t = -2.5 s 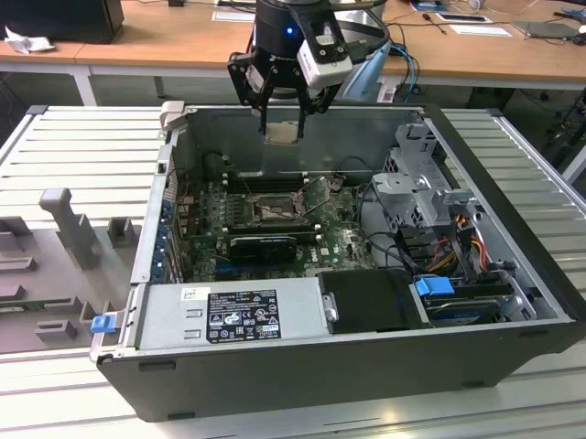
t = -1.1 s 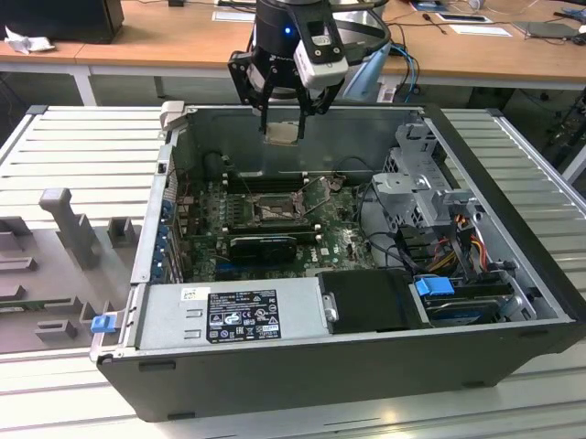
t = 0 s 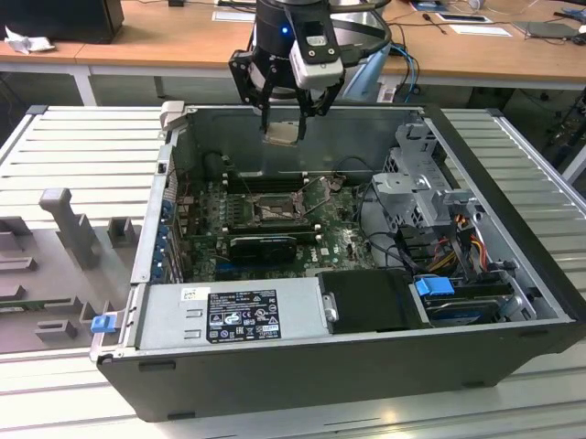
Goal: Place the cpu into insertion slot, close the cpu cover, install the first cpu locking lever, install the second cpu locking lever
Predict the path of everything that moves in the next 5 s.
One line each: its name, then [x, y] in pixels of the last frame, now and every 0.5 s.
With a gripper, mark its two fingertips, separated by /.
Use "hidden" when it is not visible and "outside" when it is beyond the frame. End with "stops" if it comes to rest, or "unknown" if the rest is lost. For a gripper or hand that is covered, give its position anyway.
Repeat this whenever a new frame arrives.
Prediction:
silver square CPU chip: [282, 134] [282, 134] [283, 134] [283, 136] [283, 139] [283, 142] [283, 144] [284, 145] [284, 147] [284, 150] [284, 153]
gripper: [299, 137]/[268, 132] [300, 138]/[270, 131] [300, 139]/[271, 131] [300, 141]/[272, 132] [300, 145]/[272, 136] [300, 148]/[272, 138] [300, 150]/[274, 139] [300, 152]/[276, 140] [300, 154]/[277, 141] [300, 157]/[279, 142] [299, 162]/[278, 147]

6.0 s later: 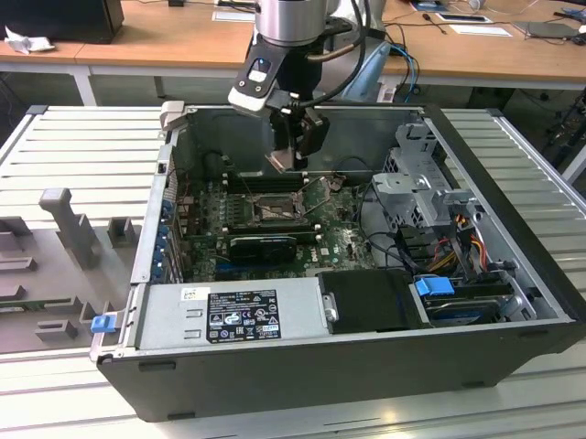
silver square CPU chip: [285, 159] [285, 161] [285, 162] [285, 164] [286, 166] [286, 169] [286, 172] [286, 175] [286, 178] [285, 184] [285, 188]
gripper: [298, 169]/[283, 152] [298, 172]/[285, 154] [297, 174]/[286, 156] [296, 176]/[287, 157] [295, 178]/[289, 159] [294, 180]/[290, 160] [293, 184]/[291, 165] [293, 187]/[290, 168] [292, 191]/[290, 172] [291, 196]/[289, 177] [290, 201]/[289, 182]

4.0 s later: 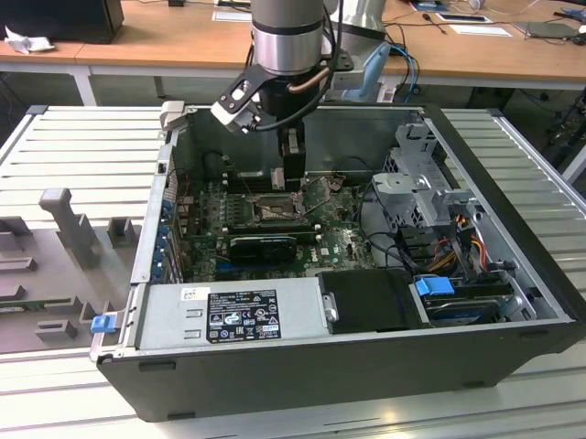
silver square CPU chip: [286, 178] [285, 184] [285, 188] [284, 190] [283, 191] [281, 195] [279, 198] [278, 201] [276, 204] stops
gripper: [292, 191]/[290, 172] [291, 196]/[289, 177] [290, 201]/[289, 182] [290, 202]/[288, 183] [290, 204]/[288, 184] [287, 208]/[285, 189] [284, 208]/[282, 190] [281, 212]/[279, 194] [280, 216]/[278, 197] stops

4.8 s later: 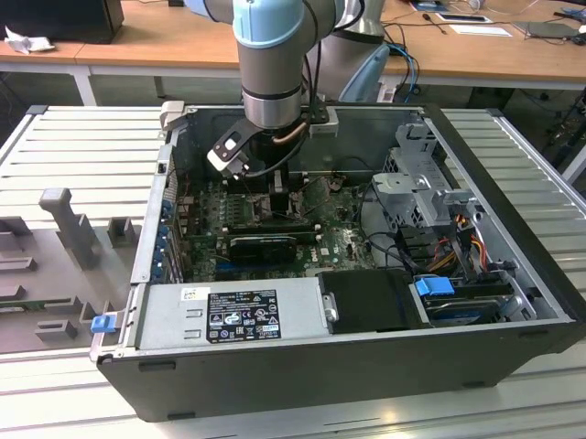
gripper: [279, 219]/[278, 200] [279, 219]/[278, 198] [279, 219]/[277, 198] [279, 217]/[278, 196] [280, 215]/[278, 194] [279, 207]/[279, 203] [279, 204]/[279, 204] stops

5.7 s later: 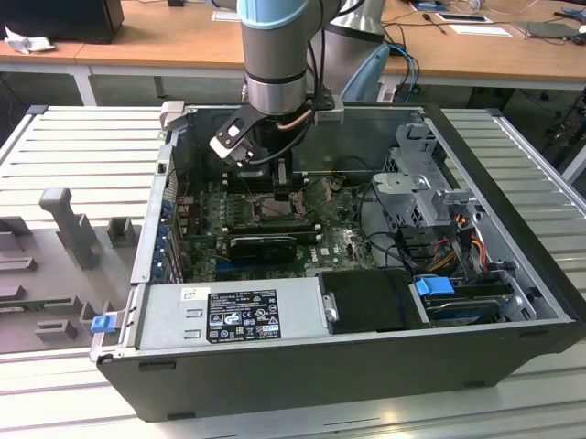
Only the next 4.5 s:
gripper: [282, 201]/[282, 201] [282, 199]/[282, 199] [282, 195]/[282, 195] [283, 194]/[282, 194] [283, 193]/[283, 193] [283, 193]/[283, 193] [283, 192]/[283, 192] [283, 191]/[283, 191] [283, 188]/[283, 188] [284, 184]/[284, 184]

